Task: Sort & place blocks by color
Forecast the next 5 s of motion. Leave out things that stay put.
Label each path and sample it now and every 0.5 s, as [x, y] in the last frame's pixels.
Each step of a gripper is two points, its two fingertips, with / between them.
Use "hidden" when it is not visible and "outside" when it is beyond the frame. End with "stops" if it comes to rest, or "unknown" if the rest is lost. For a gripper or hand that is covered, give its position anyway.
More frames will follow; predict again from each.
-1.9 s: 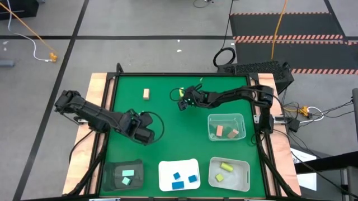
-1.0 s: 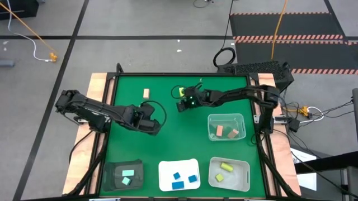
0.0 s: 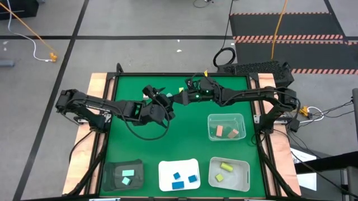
mint green cube: [169, 97] [169, 97] [169, 99] [171, 108] [157, 132] hidden hidden hidden hidden [125, 166] [125, 166]
robot's left gripper: [166, 87]/[174, 98] [167, 90]/[176, 100] [172, 97]/[175, 101] [173, 103]/[177, 108] [159, 131]/[162, 135] [131, 171]/[135, 174] [118, 175]/[123, 178] [115, 172]/[126, 177] [134, 161]/[142, 165] [151, 144]/[157, 149] [145, 135]/[151, 142]
robot's right gripper: [168, 98]/[168, 98] [168, 99]/[168, 99] [169, 100]/[168, 99] [175, 99]/[174, 99] [183, 98]/[186, 93] [183, 106]/[188, 97] [184, 108]/[188, 100] [187, 103]/[194, 96] [182, 98]/[189, 92] [179, 95]/[187, 92] [177, 94]/[185, 91]

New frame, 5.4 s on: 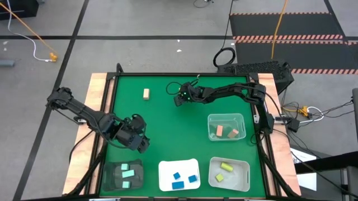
yellow arch block: hidden hidden [180, 97] [201, 127] [224, 167] [229, 177] stops
robot's left gripper: [144, 132]/[150, 140] [145, 131]/[151, 137] [146, 123]/[153, 129] [147, 112]/[155, 118] [147, 110]/[155, 114] [146, 108]/[154, 111] [144, 101]/[153, 101] [142, 95]/[151, 95] [141, 96]/[149, 97] [142, 96]/[150, 96] [147, 99]/[151, 100]
robot's right gripper: [178, 97]/[183, 95] [179, 98]/[181, 97] [177, 98]/[179, 96] [201, 128]/[202, 125] [226, 179]/[228, 177] [233, 180]/[236, 178] [229, 177]/[232, 173] [213, 149]/[215, 144] [205, 117]/[209, 113] [205, 111]/[209, 107] [206, 103]/[210, 100]

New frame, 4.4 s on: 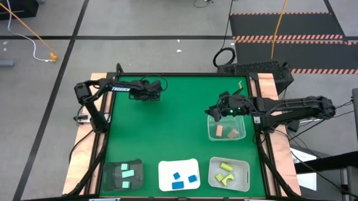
pink rectangular block: hidden hidden [172, 111] [174, 107] [175, 105] [176, 105] [185, 109] [206, 118] [223, 130] [224, 133] [225, 133]
robot's left gripper: [142, 96]/[150, 97] [145, 97]/[149, 98] [162, 103]/[165, 107] [173, 107]/[176, 111] [175, 104]/[177, 108] [176, 105]/[178, 109] [174, 103]/[180, 112] [171, 104]/[178, 115] [157, 95]/[162, 105] [147, 98]/[150, 110] [147, 108]/[152, 119]
robot's right gripper: [205, 111]/[209, 108] [205, 106]/[210, 102] [200, 101]/[205, 100] [184, 103]/[187, 104] [175, 106]/[178, 107] [175, 105]/[177, 105] [179, 104]/[181, 104] [206, 119]/[208, 117] [221, 127]/[223, 125] [219, 130]/[225, 124] [218, 123]/[222, 115]

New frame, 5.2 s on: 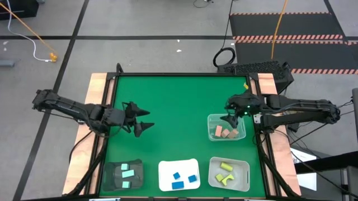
robot's right gripper: [220, 118]/[224, 109] [226, 111]/[229, 102] [224, 113]/[226, 104] [220, 115]/[221, 106] stops

